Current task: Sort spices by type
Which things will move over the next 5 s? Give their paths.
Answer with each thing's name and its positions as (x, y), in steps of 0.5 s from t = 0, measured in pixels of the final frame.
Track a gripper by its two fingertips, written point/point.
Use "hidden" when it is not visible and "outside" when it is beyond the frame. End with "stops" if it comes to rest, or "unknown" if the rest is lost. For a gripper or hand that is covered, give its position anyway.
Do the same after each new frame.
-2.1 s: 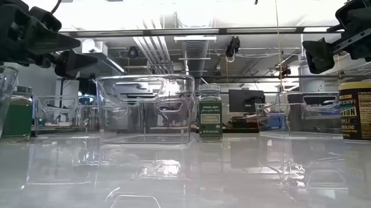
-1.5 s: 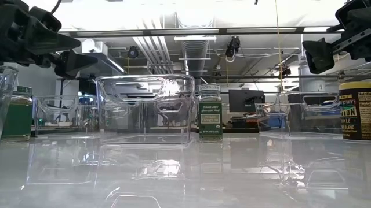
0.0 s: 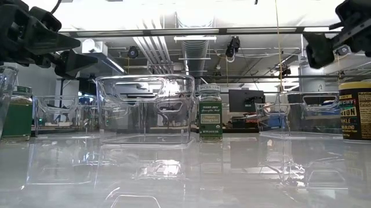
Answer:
green-labeled oregano jar: (210, 113) (210, 113) (210, 113) (210, 113) (210, 113) (210, 113) (210, 113) (210, 113) (212, 112) (213, 99) (191, 58)
robot's right gripper: (348, 2)/(304, 35) outside/(306, 2) outside outside (234, 28)/(223, 46) (214, 75)/(214, 85) (211, 90)/(211, 97) (207, 96)/(209, 102) (206, 97)/(207, 100) (211, 78)/(212, 83) (188, 33)/(192, 42)

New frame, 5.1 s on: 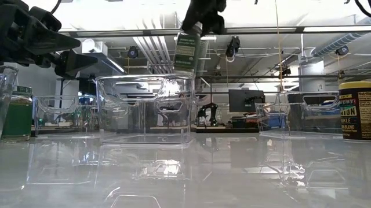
green-labeled oregano jar: (187, 50) (173, 68) (169, 81) (167, 87) (171, 97) (174, 106) (175, 110) stops
robot's left gripper: (96, 60)/(80, 46) (96, 61)/(80, 46) (96, 61)/(80, 46) (96, 61)/(80, 47) (96, 61)/(80, 47) (96, 61)/(80, 47) (96, 61)/(80, 47) (96, 61)/(80, 47) (96, 61)/(80, 47) (96, 62)/(80, 47) (97, 32)/(80, 14)
robot's right gripper: (185, 31)/(189, 41) (170, 58)/(177, 66) (163, 65)/(171, 74) (162, 77)/(170, 84) (165, 91)/(173, 96) (173, 105)/(180, 108) (171, 106)/(178, 108) (170, 106)/(178, 108) (169, 57)/(179, 69) (198, 29)/(200, 38) (194, 41)/(197, 46)

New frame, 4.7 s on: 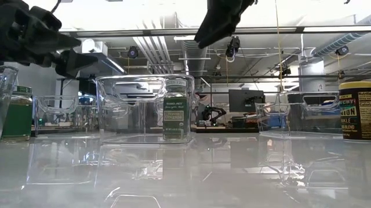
green-labeled oregano jar: (17, 113) (17, 113) (17, 113) (17, 113) (17, 113) (17, 113) (17, 113) (18, 113) (21, 113) (41, 94) (72, 52)
robot's left gripper: (97, 57)/(81, 42) (94, 30)/(73, 7) (93, 19)/outside (75, 36)/(58, 20) (80, 58)/(57, 53) (51, 79)/(16, 75) (39, 92)/outside (36, 102)/outside (33, 104)/(7, 103) (45, 89)/(24, 85) (71, 44)/(56, 36)
robot's right gripper: (196, 42)/(199, 47) (198, 40)/(199, 46) (198, 22)/(199, 30) (197, 22)/(202, 30) (194, 19)/(200, 27) (197, 29)/(204, 36) (197, 31)/(204, 37) (197, 31)/(204, 38) (197, 32)/(204, 39) (197, 32)/(203, 38) (204, 47)/(210, 52)

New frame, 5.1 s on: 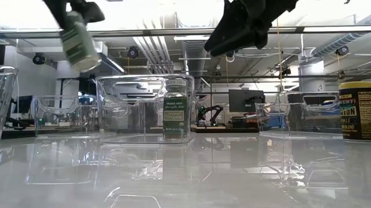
green-labeled oregano jar: (79, 43) (114, 51) (134, 68) (142, 85) (143, 97) (144, 104) (144, 107) (145, 109) (147, 110) (148, 110) (150, 110)
robot's left gripper: (80, 39)/(66, 30) (113, 48)/(103, 40) (131, 65)/(124, 60) (138, 80)/(132, 76) (138, 90)/(132, 86) (139, 96)/(133, 93) (140, 97)/(134, 93) (141, 100)/(135, 97) stops
robot's right gripper: (206, 50)/(211, 54) (226, 68)/(228, 70) (243, 89)/(244, 89) (246, 93)/(248, 92) stops

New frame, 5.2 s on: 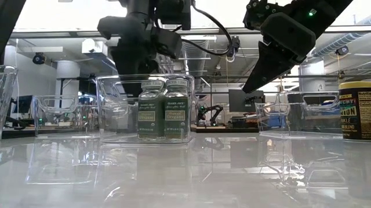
robot's left gripper: (136, 100)/(127, 94) (134, 99)/(125, 93) (136, 99)/(127, 92) (133, 98)/(124, 90) (129, 97)/(118, 88) (133, 97)/(122, 88) (132, 96)/(122, 86) (139, 97)/(130, 93) (145, 99)/(138, 97) (144, 99)/(136, 96) (143, 99)/(134, 96)

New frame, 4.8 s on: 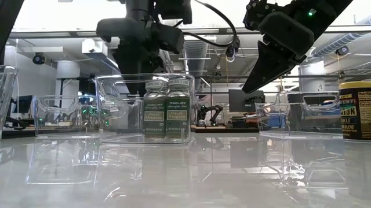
robot's left gripper: (142, 98)/(133, 94) (143, 95)/(133, 91) (150, 95)/(137, 90) (152, 95)/(139, 88) (160, 94)/(151, 88) (166, 92)/(159, 89) (148, 78)/(134, 73) (147, 103)/(137, 104) (151, 100)/(140, 98) stops

